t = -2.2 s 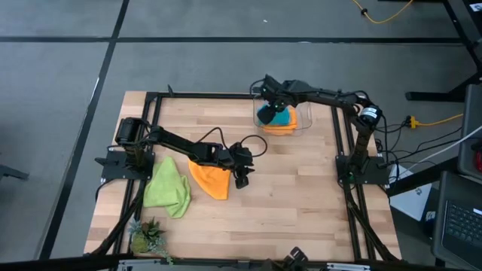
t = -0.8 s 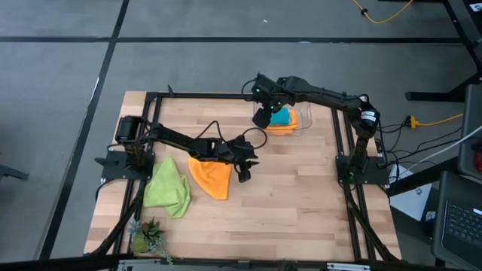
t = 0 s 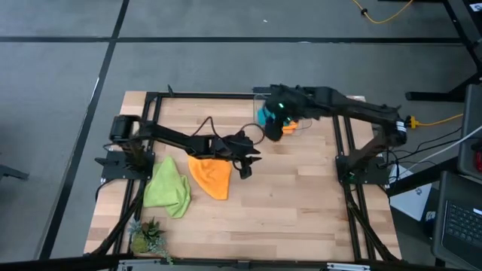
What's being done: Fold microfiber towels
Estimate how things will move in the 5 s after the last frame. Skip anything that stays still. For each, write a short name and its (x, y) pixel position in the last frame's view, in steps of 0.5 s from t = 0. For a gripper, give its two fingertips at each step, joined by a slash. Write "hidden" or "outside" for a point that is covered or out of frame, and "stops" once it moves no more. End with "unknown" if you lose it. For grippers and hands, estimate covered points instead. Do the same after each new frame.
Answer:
orange microfiber towel: (211, 175) (211, 175) (211, 175) (211, 175) (211, 175) (211, 176) (211, 176) (211, 176) (222, 160) (259, 171) (233, 190)
robot's left gripper: (261, 154)/(262, 159) (229, 159)/(230, 164) (199, 177)/(199, 182) (197, 181)/(197, 187) (198, 179)/(198, 185) (200, 176)/(201, 182) (201, 173)/(202, 178) (202, 173)/(202, 179) (206, 170)/(207, 175) (233, 170)/(233, 175) (237, 169)/(237, 175)
robot's right gripper: (266, 122)/(271, 113) (263, 145)/(267, 135) (240, 181)/(241, 171) (234, 178)/(233, 168) (233, 171)/(229, 163) (230, 173)/(226, 165) (229, 174)/(226, 169) (228, 170)/(228, 169) (243, 149)/(243, 149) (249, 157)/(249, 156) (248, 148)/(248, 147)

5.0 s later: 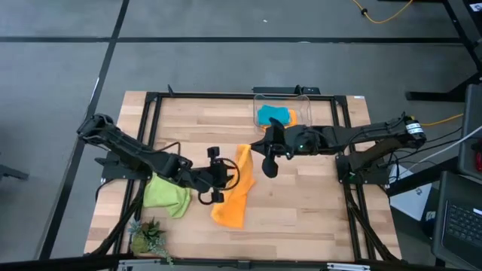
orange microfiber towel: (233, 190) (233, 185) (233, 177) (236, 166) (238, 168) (236, 167) (235, 166) (233, 162) stops
robot's left gripper: (237, 169)/(237, 175) (247, 167)/(248, 173) (241, 146)/(242, 151) (234, 169)/(234, 175) (248, 155)/(249, 159) (239, 147)/(245, 154) (238, 144)/(246, 153) (225, 155)/(231, 163) (213, 168)/(217, 177) (208, 172)/(212, 181) (201, 176)/(204, 184)
robot's right gripper: (248, 148)/(248, 147) (249, 150)/(249, 150) (247, 163)/(247, 163) (249, 161)/(249, 161) (246, 151)/(246, 150) (245, 150)/(246, 150) (243, 154)/(243, 154) (245, 153)/(245, 153) stops

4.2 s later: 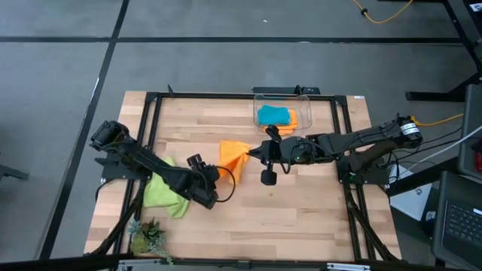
orange microfiber towel: (233, 160) (232, 160) (231, 161) (238, 168) (248, 179) (252, 195) (246, 201) (242, 182) (240, 174) (240, 174) (244, 195)
robot's left gripper: (212, 168)/(216, 178) (204, 174)/(208, 184) (202, 179)/(203, 181) (197, 166)/(197, 166) (202, 170)/(202, 170) (209, 197)/(209, 197) (204, 178)/(204, 178) (195, 157)/(195, 157) (193, 147)/(193, 147) (193, 158)/(193, 158) (191, 196)/(191, 196)
robot's right gripper: (247, 154)/(247, 153) (247, 154)/(247, 154) (249, 155)/(249, 155) (265, 149)/(265, 149) (288, 160)/(288, 160) (293, 184)/(293, 183) (283, 172)/(283, 172) (275, 145)/(275, 145) (277, 138)/(277, 138) (277, 150)/(277, 150) (279, 191)/(279, 191)

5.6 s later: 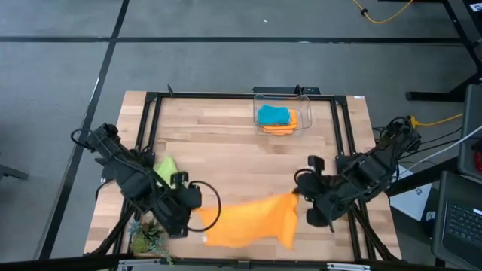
orange microfiber towel: (250, 221) (245, 199) (243, 186) (243, 188) (242, 190) stops
robot's left gripper: (196, 208)/(196, 208) (200, 177)/(200, 177) (201, 156)/(201, 156) (201, 185)/(201, 185) (199, 200)/(199, 200) (196, 203)/(198, 209) (211, 197)/(211, 204) (227, 173)/(229, 180) (215, 182)/(216, 189) stops
robot's right gripper: (294, 192)/(294, 192) (282, 171)/(282, 171) (282, 150)/(282, 150) (285, 181)/(285, 181) (283, 200)/(283, 199) (290, 210)/(290, 204) (263, 198)/(264, 191) (252, 188)/(254, 182) (251, 191)/(253, 185) (242, 184)/(246, 180) (246, 185)/(250, 181)

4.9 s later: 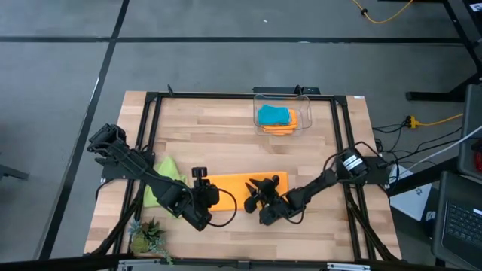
orange microfiber towel: (242, 191) (233, 192) (225, 184) (221, 171) (222, 168) (221, 167) (221, 168) (226, 171) (230, 173) stops
robot's left gripper: (215, 186)/(216, 193) (216, 186)/(216, 192) (216, 186)/(216, 192) (216, 186)/(216, 193) (216, 188)/(216, 195) (210, 202)/(210, 209) (209, 203)/(208, 210) (209, 203)/(208, 210) (211, 200)/(210, 207) (219, 184)/(220, 190) (227, 175)/(230, 182)
robot's right gripper: (246, 184)/(250, 180) (236, 195)/(239, 190) (225, 192)/(225, 187) (217, 167)/(217, 162) (207, 177)/(208, 172) (211, 177)/(214, 173) (212, 197)/(211, 192) (222, 191)/(221, 187) (236, 184)/(235, 179) (266, 179)/(265, 173) (279, 177)/(278, 171)

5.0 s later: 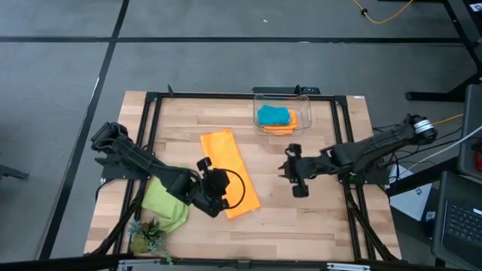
robot's left gripper: (227, 175)/(230, 182) (230, 182)/(233, 189) (223, 199)/(223, 206) (219, 194)/(220, 207) (219, 194)/(220, 207) (220, 194)/(221, 207) (230, 201)/(230, 215) (234, 214)/(231, 227) (234, 212)/(231, 224) (233, 210)/(231, 222) (234, 211)/(233, 218)
robot's right gripper: (279, 177)/(278, 171) (285, 176)/(285, 170) (272, 180)/(273, 174) (265, 177)/(265, 171) (255, 175)/(255, 169) (254, 179)/(254, 166) (259, 199)/(253, 184) (260, 219)/(252, 205) (258, 215)/(252, 202) (258, 213)/(253, 202) (257, 210)/(254, 203)

